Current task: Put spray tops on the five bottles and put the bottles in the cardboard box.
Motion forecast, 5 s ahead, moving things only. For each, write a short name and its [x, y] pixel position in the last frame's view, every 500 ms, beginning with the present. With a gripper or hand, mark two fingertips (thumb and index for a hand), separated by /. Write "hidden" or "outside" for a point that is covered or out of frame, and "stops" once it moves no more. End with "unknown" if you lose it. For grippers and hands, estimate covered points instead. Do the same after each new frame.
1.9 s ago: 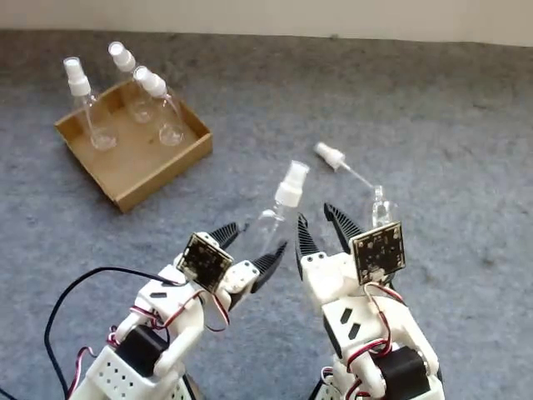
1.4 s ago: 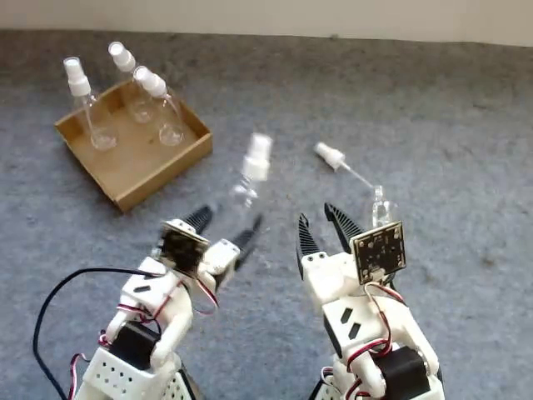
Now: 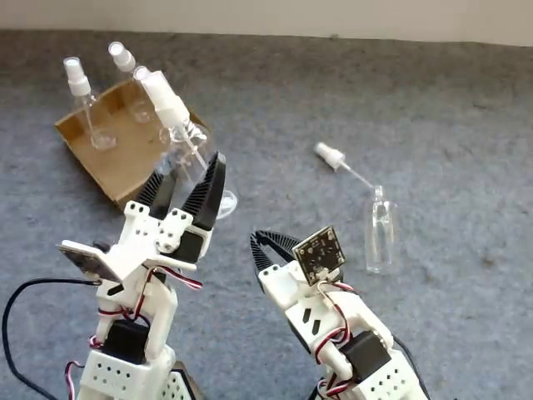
clear plastic bottle: [202, 171] [216, 181] [230, 191] [243, 201] [252, 205] [304, 114] [300, 105] stops
white spray top with tube: [176, 117] [194, 125] [210, 135] [226, 147] [231, 155] [335, 44] [358, 68] stops
left gripper: [169, 157]/[219, 152] [190, 170]/[232, 162] [205, 180]/[246, 173] [217, 188]/[260, 184] [223, 191]/[269, 189] [244, 198]/[262, 198] [238, 196]/[256, 196] [213, 190]/[230, 188] [202, 192]/[220, 189] stops
right gripper: [252, 234]/[257, 231] [236, 246]/[241, 242] [237, 246]/[246, 241] [249, 239]/[264, 232] [265, 225]/[282, 215] [280, 199]/[286, 197] [285, 197]/[291, 195] [312, 191]/[319, 189] [353, 188]/[359, 187] [372, 170]/[379, 169] [367, 151]/[374, 149]

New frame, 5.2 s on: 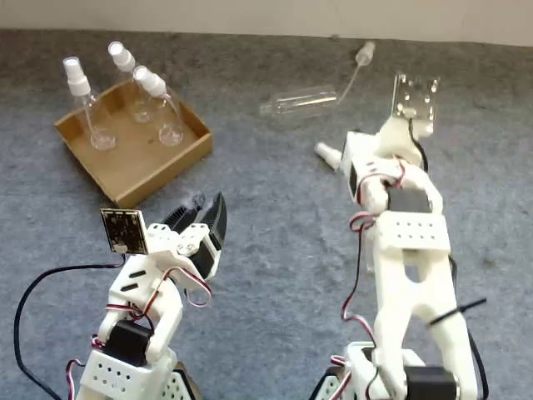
clear plastic bottle: [300, 103] [300, 103] [300, 103] [300, 103] [304, 98] [310, 88] [314, 80] stops
white spray top with tube: [357, 68] [357, 68] [357, 68] hidden hidden hidden [362, 69] [364, 69] [367, 69] [371, 70] [365, 70]
right gripper: [363, 146]/[371, 144] [352, 125]/[362, 124] [343, 107]/[359, 105] [335, 99]/[356, 97] [334, 98]/[357, 96] [337, 97]/[360, 96] [341, 98]/[364, 96] [353, 101]/[368, 100] [360, 101]/[369, 100] stops

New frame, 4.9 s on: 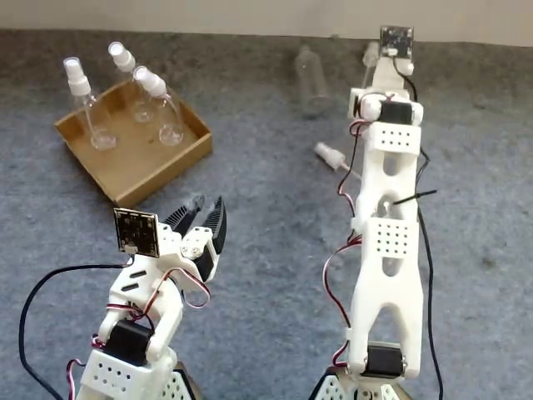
white spray top with tube: [367, 70] [356, 68] [356, 68] [356, 68] [357, 68] [358, 67] [359, 65] [359, 65] [359, 65] [357, 65] [351, 66]
right gripper: [363, 103]/[370, 102] [361, 96]/[369, 95] [351, 95]/[366, 94] [342, 94]/[362, 93] [342, 96]/[361, 95] [348, 100]/[362, 99] [354, 103]/[363, 103] [362, 113]/[370, 112] [371, 113]/[379, 112] [362, 94]/[376, 94] [341, 95]/[360, 94]

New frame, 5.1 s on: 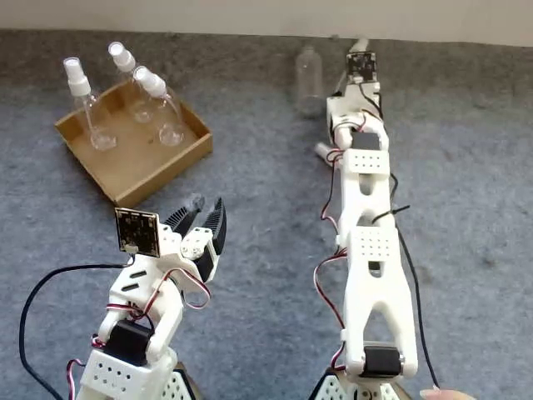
left gripper: [202, 197]/[221, 198] [202, 198]/[221, 198] [202, 198]/[221, 198] [202, 198]/[221, 198] [198, 199]/[217, 198] [186, 197]/[204, 196] [160, 195]/[175, 195] [151, 222]/[166, 224] [143, 249]/[157, 251] [136, 271]/[150, 272] [136, 273]/[149, 274]
right gripper: [336, 95]/[356, 94] [336, 97]/[350, 96] [344, 100]/[351, 99] [357, 118]/[364, 118] [378, 121]/[385, 121] [432, 82]/[441, 82] [515, 56]/[525, 55] [476, 175]/[487, 174] [419, 227]/[427, 226] [370, 268]/[376, 267] [355, 268]/[362, 267]

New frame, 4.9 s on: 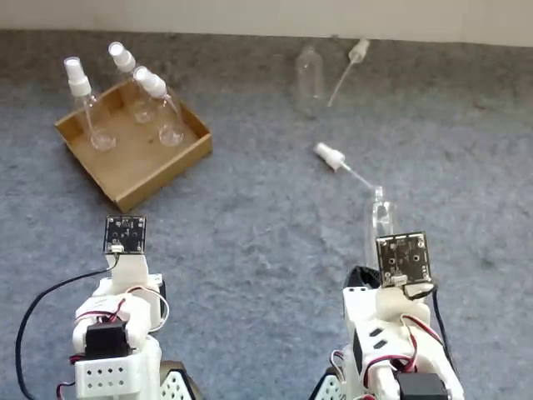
clear plastic bottle: [309, 81] [309, 81] [309, 81] [309, 81] [309, 81] [309, 81] [309, 81] [309, 82] [305, 108] [281, 156] [274, 177]
white spray top with tube: [350, 66] [350, 66] [350, 66] [350, 66] [350, 66] [350, 66] [350, 66] [348, 65] [367, 105] [337, 147] [307, 167]
white spray top with tube: [341, 164] [341, 164] [341, 164] [341, 164] [341, 164] [341, 164] [341, 164] [341, 164] [344, 172] [346, 194] [346, 204]
right gripper: [356, 267]/[362, 267] [353, 269]/[360, 268] [349, 270]/[356, 269] [347, 278]/[354, 277] stops
human hand: outside outside outside outside outside outside [383, 151]/[388, 124] [337, 119]/[338, 93] [306, 122]/[305, 98] [281, 161]/[284, 149] [330, 180]/[326, 163]

